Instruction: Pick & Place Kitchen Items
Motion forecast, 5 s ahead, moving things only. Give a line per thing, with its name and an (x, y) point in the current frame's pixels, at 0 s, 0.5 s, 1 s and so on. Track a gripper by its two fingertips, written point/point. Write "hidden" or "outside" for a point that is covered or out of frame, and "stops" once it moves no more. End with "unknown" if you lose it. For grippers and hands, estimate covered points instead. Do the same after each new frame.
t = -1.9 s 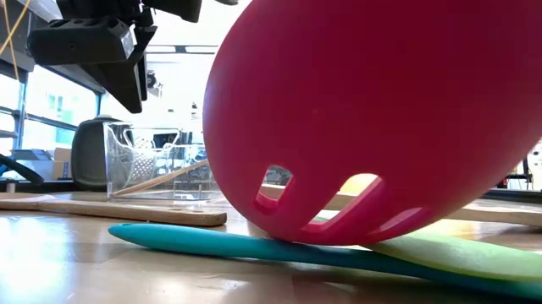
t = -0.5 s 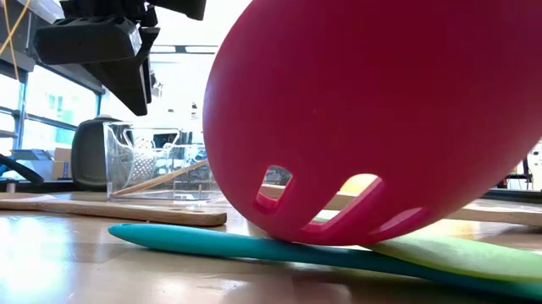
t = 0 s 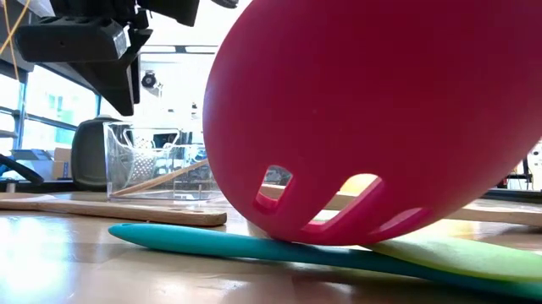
left gripper: (128, 115)/(136, 103) (145, 112)/(154, 95) (146, 117)/(158, 90) (164, 118)/(177, 91) (186, 120)/(195, 94) (210, 125)/(217, 101) (217, 117)/(224, 96) (217, 117)/(224, 96) (222, 114)/(229, 93) (221, 117)/(228, 96) (216, 122)/(224, 100)

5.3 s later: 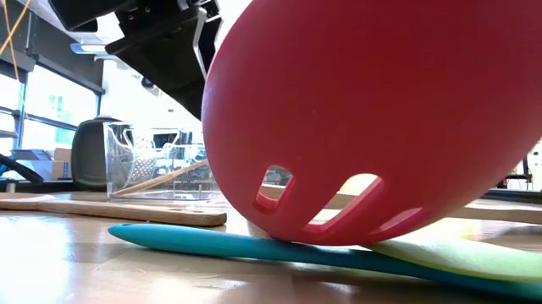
wooden spoon: (415, 206) (398, 200) (381, 194) (394, 200) (398, 204) stops
left gripper: (212, 126)/(220, 102) (211, 127)/(220, 103) (211, 127)/(219, 104) (204, 127)/(214, 102) (191, 132)/(204, 105) (150, 166)/(172, 136) (150, 172)/(171, 140) (149, 177)/(170, 144) (149, 177)/(170, 144) (148, 181)/(170, 148) (145, 187)/(167, 153)

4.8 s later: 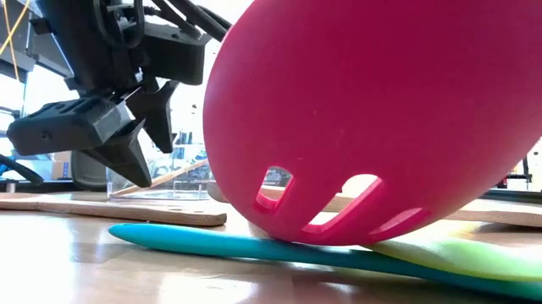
left gripper: (147, 187)/(169, 153) (141, 188)/(164, 154) (142, 189)/(165, 155) (144, 190)/(167, 156) (146, 192)/(169, 157) (148, 193)/(171, 158) (168, 180)/(188, 149) (211, 142)/(226, 117) (225, 136)/(238, 112) (231, 133)/(243, 109) (230, 133)/(242, 109)

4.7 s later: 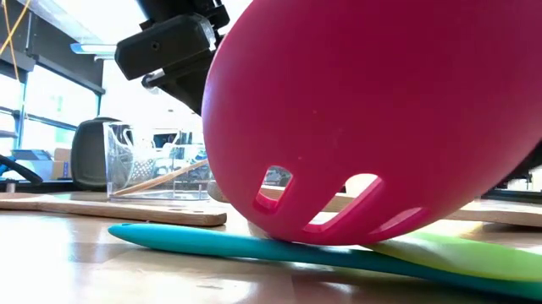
wooden spoon: (398, 204) (405, 204) (411, 203) (413, 203) (417, 203) hidden hidden hidden hidden hidden hidden
red slotted spoon: (373, 106) (362, 104) (354, 103) (373, 106) stops
left gripper: (231, 133)/(243, 109) (230, 133)/(242, 109) (228, 134)/(240, 110) (216, 141)/(229, 116) (198, 143)/(212, 118) (207, 143)/(221, 118) outside outside outside outside outside
right gripper: (415, 203)/(391, 196) (417, 218)/(392, 212) (419, 231)/(394, 226) (429, 231)/(408, 223) (463, 233)/(440, 225) outside outside outside outside outside outside

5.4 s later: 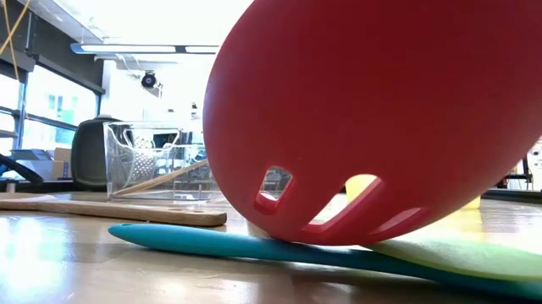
wooden spoon: hidden hidden hidden hidden (173, 76) (168, 101) (159, 136) (154, 159) (150, 171) stops
clear plastic bin: (168, 162) (168, 162) (168, 162) (168, 162) (168, 162) (167, 162) (165, 161) (156, 160) (149, 160) stops
left gripper: outside outside outside outside (204, 22)/(215, 33) (202, 55)/(213, 65) (199, 94)/(208, 102) (203, 124)/(213, 129) (205, 137)/(220, 140) (185, 106)/(199, 105) (154, 61)/(158, 52)

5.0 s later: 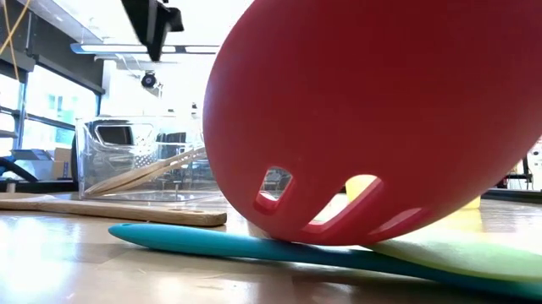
left gripper: (154, 61)/(158, 52) (19, 49)/(54, 64) outside outside outside outside outside outside outside outside outside

